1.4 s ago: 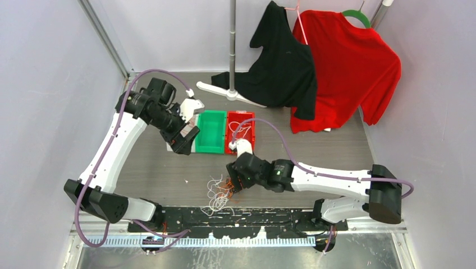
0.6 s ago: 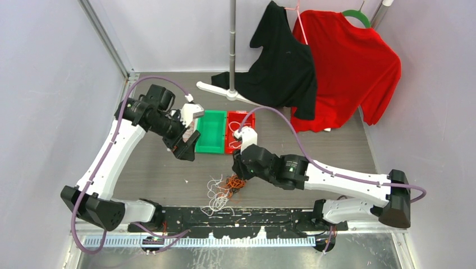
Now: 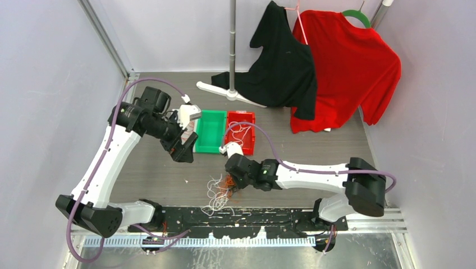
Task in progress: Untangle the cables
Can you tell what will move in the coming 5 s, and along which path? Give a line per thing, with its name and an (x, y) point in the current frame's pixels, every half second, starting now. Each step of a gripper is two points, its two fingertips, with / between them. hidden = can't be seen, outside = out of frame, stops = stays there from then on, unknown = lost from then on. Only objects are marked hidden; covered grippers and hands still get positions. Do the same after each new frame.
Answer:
orange cable: (231, 184) (223, 179) (215, 174) (211, 171) (212, 170) (214, 167) (180, 154) (184, 155) (188, 156) (196, 165) (200, 166)
black cable: (232, 185) (224, 180) (216, 175) (211, 172) (213, 172) (219, 173) (180, 157) (184, 158) (188, 160) (197, 176) (203, 184)
robot's left gripper: (182, 144)/(193, 160) (186, 149)/(195, 163) (196, 151)/(201, 160) (202, 158)/(205, 162) (203, 155)/(203, 156) (196, 144)/(196, 144) (188, 136)/(188, 137) (191, 138)/(191, 139) (201, 138)/(201, 138) (199, 129)/(200, 130) (185, 109)/(185, 110)
robot's right gripper: (234, 180)/(237, 178) (223, 165)/(223, 165) (213, 157)/(213, 157) (207, 153)/(207, 153) (212, 150)/(212, 150) (229, 153)/(230, 153) (221, 160)/(238, 153) (196, 151)/(215, 140) (192, 146)/(212, 137) (201, 152)/(219, 145) (220, 166)/(237, 160)

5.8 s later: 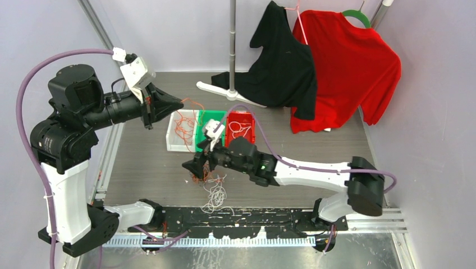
orange cable: (196, 154) (195, 145) (177, 121) (145, 116) (126, 127) (147, 138) (176, 154) (189, 173) (193, 178) stops
black cable: (201, 174) (202, 172) (217, 175) (198, 168) (155, 169) (157, 182) (184, 175) stops
long white cable: (215, 195) (215, 195) (216, 199) (217, 198) (218, 196) (218, 196) (221, 187) (221, 176) (219, 170) (218, 175) (217, 163)
robot's left gripper: (183, 102)/(184, 103) (175, 90)/(176, 91) (126, 44)/(127, 45) outside (73, 11)/(75, 11) (113, 32)/(115, 33) (155, 83)/(156, 83) (183, 149)/(187, 155) (189, 135)/(197, 158) (207, 144)/(208, 150) (202, 123)/(203, 124)
robot's right gripper: (183, 163)/(197, 145) (188, 169)/(199, 156) (208, 179)/(217, 169) (220, 183)/(229, 175) (220, 178)/(231, 170) (221, 183)/(232, 174) (225, 173)/(225, 173) (224, 148)/(224, 148) (220, 143)/(220, 143) (216, 146)/(216, 146) (213, 147)/(224, 135)

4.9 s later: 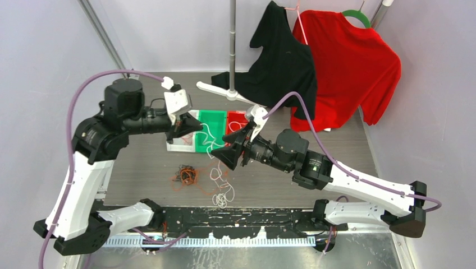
long white cable: (217, 164) (214, 153) (212, 142) (207, 122) (196, 100) (180, 86) (153, 89) (139, 105) (141, 102) (129, 107) (126, 129)
robot's left gripper: (204, 126)/(204, 127) (198, 116)/(198, 118) (195, 104)/(196, 105) (188, 76)/(188, 77) (166, 35)/(167, 37) outside outside outside outside outside outside
robot's right gripper: (212, 150)/(222, 137) (222, 137)/(235, 123) (201, 146)/(209, 129) (192, 153)/(202, 140) (203, 160)/(213, 150) (206, 167)/(216, 160) (210, 174)/(220, 168) (207, 173)/(216, 166) (198, 169)/(208, 158) (208, 177)/(209, 175) (221, 181)/(225, 177)

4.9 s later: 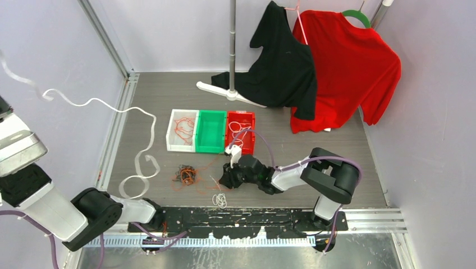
long white cable: (123, 131) (151, 117) (196, 80) (200, 88) (208, 93) (229, 88) (245, 88) (251, 91) (250, 93) (246, 94) (242, 99)
robot's left gripper: outside (97, 11)/(99, 12) (160, 12)/(161, 13) (178, 12)/(179, 13) (183, 3)/(185, 4) (218, 4)/(219, 5) outside outside outside outside outside
robot's right gripper: (220, 181)/(223, 178) (199, 156)/(209, 146) (196, 138)/(201, 132) (213, 108)/(218, 105) (214, 115)/(229, 107) (237, 115)/(257, 109) (241, 116)/(260, 110) (242, 115)/(262, 112) (235, 111)/(254, 107) (229, 103)/(246, 101) (228, 105)/(242, 103)

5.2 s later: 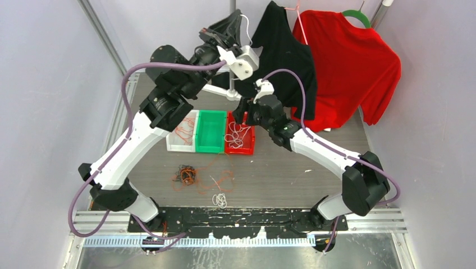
long white cable: (240, 100) (239, 113) (239, 110) (239, 111) (240, 115) (240, 118) (241, 121) (241, 126) (242, 130) (241, 132) (240, 134)
robot's left gripper: (241, 11)/(242, 12) (232, 38)/(232, 39) (231, 22)/(232, 23) (234, 35)/(235, 36) (228, 50)/(229, 51) (236, 73)/(236, 74) (231, 79)/(232, 80) (238, 97)/(238, 98) (244, 111)/(244, 111) (237, 111)/(238, 112) (240, 120)/(240, 120)
robot's right gripper: (233, 113)/(248, 112) (247, 124)/(265, 124) (254, 119)/(271, 120) (248, 127)/(253, 127) (240, 137)/(242, 137) (242, 129)/(247, 129) (258, 124)/(264, 125) (264, 118)/(269, 120) (272, 111)/(276, 113) (273, 117)/(276, 118) (271, 118)/(273, 120)

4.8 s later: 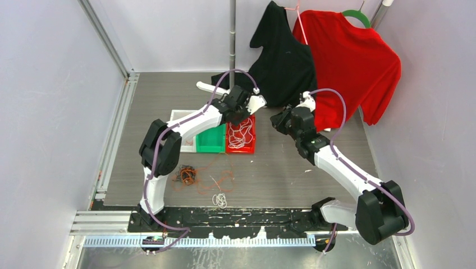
small knotted white cable: (219, 199) (219, 199) (219, 199) (219, 199) (219, 199) (219, 199) (219, 199) (219, 198) (218, 187) (216, 168) (214, 157)
robot's left gripper: (239, 118)/(239, 119) (239, 120)/(241, 124) (231, 110)/(243, 126) (204, 93)/(219, 103) (173, 90)/(189, 95) (167, 92)/(183, 97) (162, 97)/(179, 104) (161, 102)/(178, 110) (165, 107)/(180, 115) (204, 152)/(208, 159) (208, 151)/(210, 155)
robot's right gripper: (272, 118)/(274, 119) (268, 120)/(270, 121) (261, 121)/(264, 123) (245, 126)/(247, 126) (242, 131)/(243, 131) (238, 129)/(243, 128) (222, 162)/(235, 154) (219, 199)/(229, 190) (224, 191)/(224, 191) (222, 163)/(223, 163) (217, 155)/(217, 155)

